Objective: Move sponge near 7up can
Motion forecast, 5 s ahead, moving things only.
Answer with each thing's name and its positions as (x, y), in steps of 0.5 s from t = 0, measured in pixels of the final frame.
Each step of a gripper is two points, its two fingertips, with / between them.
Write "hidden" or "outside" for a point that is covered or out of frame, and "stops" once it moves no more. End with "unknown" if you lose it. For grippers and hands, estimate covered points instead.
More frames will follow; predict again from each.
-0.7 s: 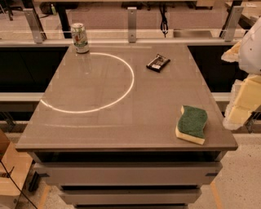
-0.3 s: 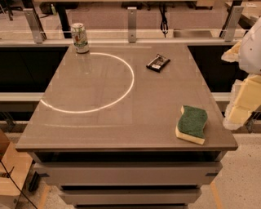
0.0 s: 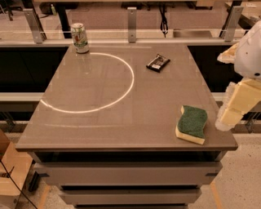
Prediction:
green and yellow sponge: (192, 125) (192, 125) (192, 125) (192, 125) (192, 125) (192, 125) (192, 123) (190, 116) (183, 98) (180, 69) (168, 61)
robot gripper: (221, 126)/(219, 59) (210, 128)/(210, 63) (206, 128)/(207, 67) (197, 129)/(198, 76) (191, 135)/(193, 86) (186, 142)/(190, 97) (183, 138)/(187, 102) (180, 126)/(183, 98) (173, 108)/(177, 80) (170, 80)/(175, 50) (158, 72)/(163, 42)

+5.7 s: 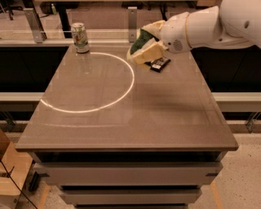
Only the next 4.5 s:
green and yellow sponge: (142, 49) (126, 47) (115, 51) (112, 55) (106, 56) (98, 54) (91, 52) (88, 50) (92, 55) (96, 60)
robot gripper: (134, 59)/(140, 30) (116, 56)/(123, 30) (105, 60)/(113, 36) (103, 62)/(112, 41) (97, 61)/(108, 43) (89, 59)/(100, 41) (82, 56)/(94, 39) (78, 54)/(91, 37) (76, 55)/(92, 37) (74, 57)/(92, 36)

